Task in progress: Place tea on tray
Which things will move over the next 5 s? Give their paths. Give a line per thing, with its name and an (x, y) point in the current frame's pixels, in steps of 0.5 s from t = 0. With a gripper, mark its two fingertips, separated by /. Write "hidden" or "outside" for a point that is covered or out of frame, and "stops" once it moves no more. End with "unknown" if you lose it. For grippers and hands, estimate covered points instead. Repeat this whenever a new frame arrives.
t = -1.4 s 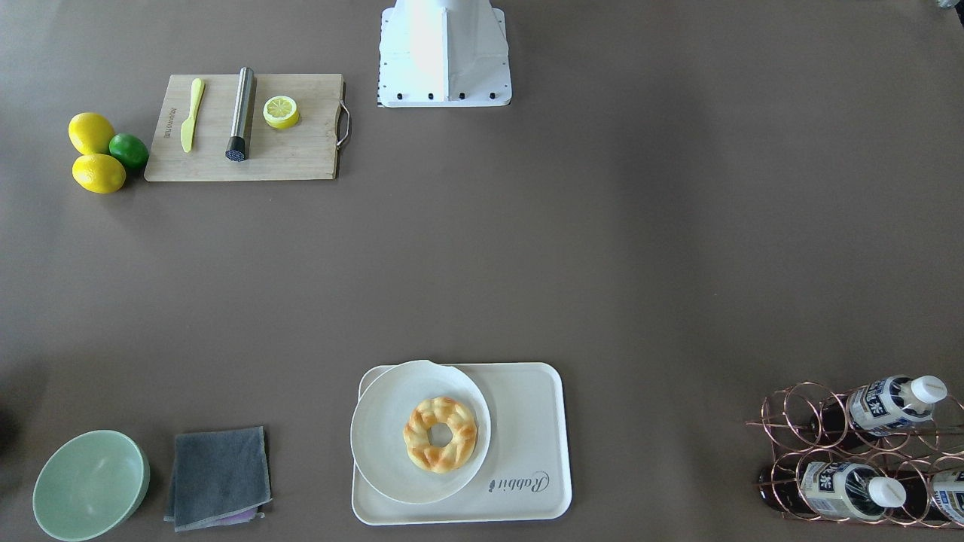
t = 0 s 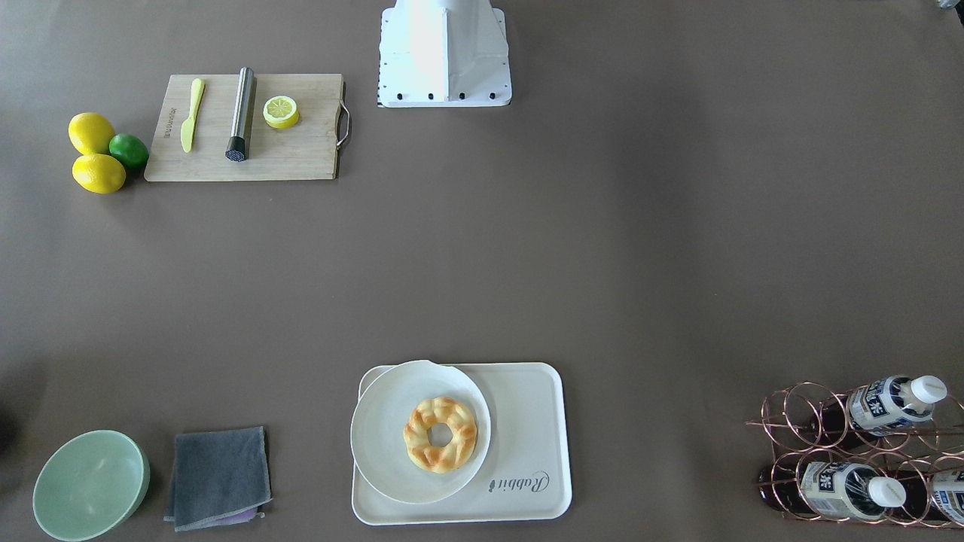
dark tea bottle with white cap: (871, 411) (871, 411) (871, 411) (871, 411) (871, 411) (871, 411) (871, 411) (876, 412) (883, 413) (888, 411) (873, 369)
robot's left gripper: outside outside outside outside/(951, 281) outside/(933, 320) outside/(917, 360) outside/(902, 393) (948, 406)/(884, 401) (924, 409)/(896, 407) (958, 417)/(931, 416) outside

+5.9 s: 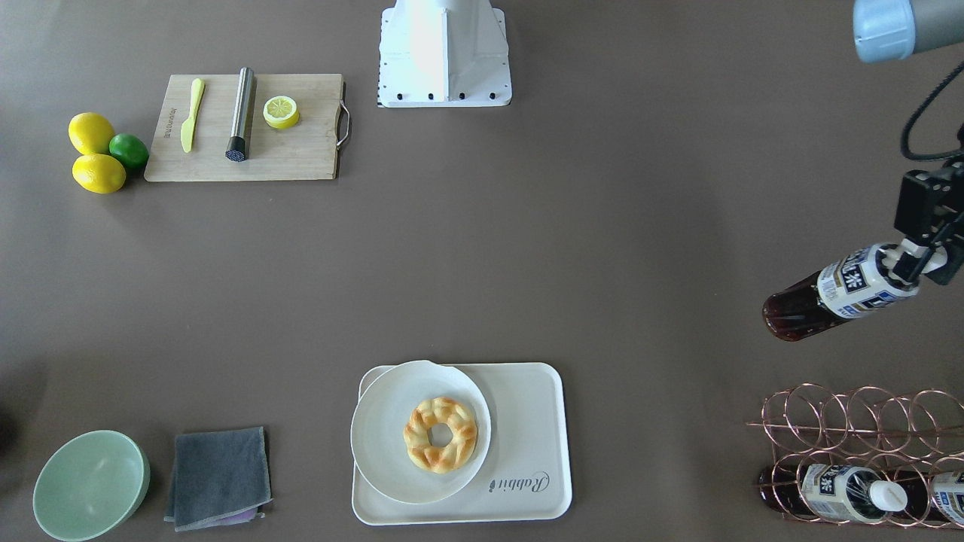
dark tea bottle with white cap: (845, 291) (604, 259) (541, 240) (494, 223) (469, 212) stops
robot's left gripper: (924, 283)/(895, 281) (651, 243)/(624, 242) (511, 203)/(487, 201) (487, 190)/(464, 189) (482, 187)/(460, 186) (480, 185)/(458, 183) (489, 182)/(453, 180) (525, 169)/(462, 163) (648, 210)/(580, 204) (806, 273)/(737, 258) (904, 288)/(833, 270)
robot's right gripper: outside outside outside outside outside outside outside (14, 210)/outside (202, 205)/(143, 219) (376, 166)/(314, 172) (468, 135)/(405, 139)

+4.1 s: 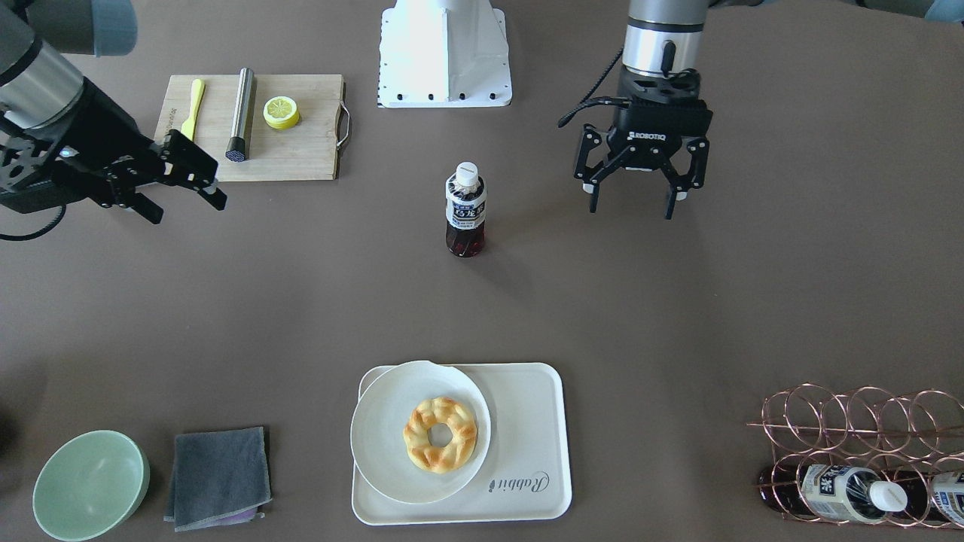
dark tea bottle with white cap: (465, 211) (465, 211) (465, 211) (465, 211) (466, 211) (467, 212) (469, 213) (481, 234) (501, 288) (517, 360) (528, 413)
robot's left gripper: (664, 216)/(596, 209) (817, 277)/(748, 262) (913, 287)/(841, 268) (934, 278)/(863, 259) (936, 276)/(865, 257) (937, 279)/(867, 260) stops
robot's right gripper: (224, 203)/(165, 215) (390, 160)/(328, 165) (475, 136)/(412, 140) (496, 160)/(437, 161) (500, 176)/(453, 177) (488, 181)/(451, 181) (481, 181)/(459, 181) (486, 192)/(462, 192) (544, 274)/(518, 274) (554, 374)/(527, 374) (552, 391)/(525, 391)

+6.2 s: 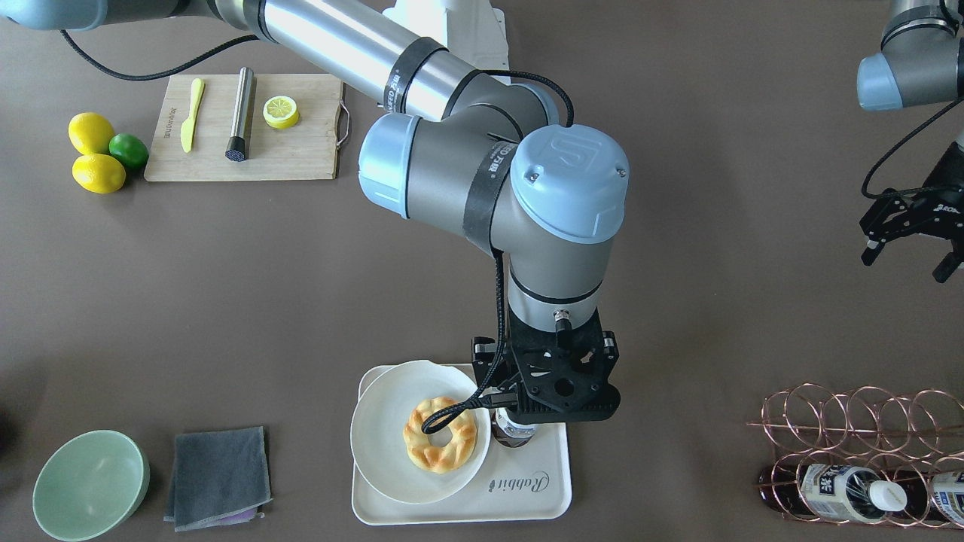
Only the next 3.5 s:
robot's left gripper: (936, 279)/(868, 263) outside/(911, 238) outside outside outside stops
robot's right gripper: (562, 394)/(508, 396) (522, 354)/(441, 362) (319, 298)/(245, 311) (60, 228)/outside outside outside stops

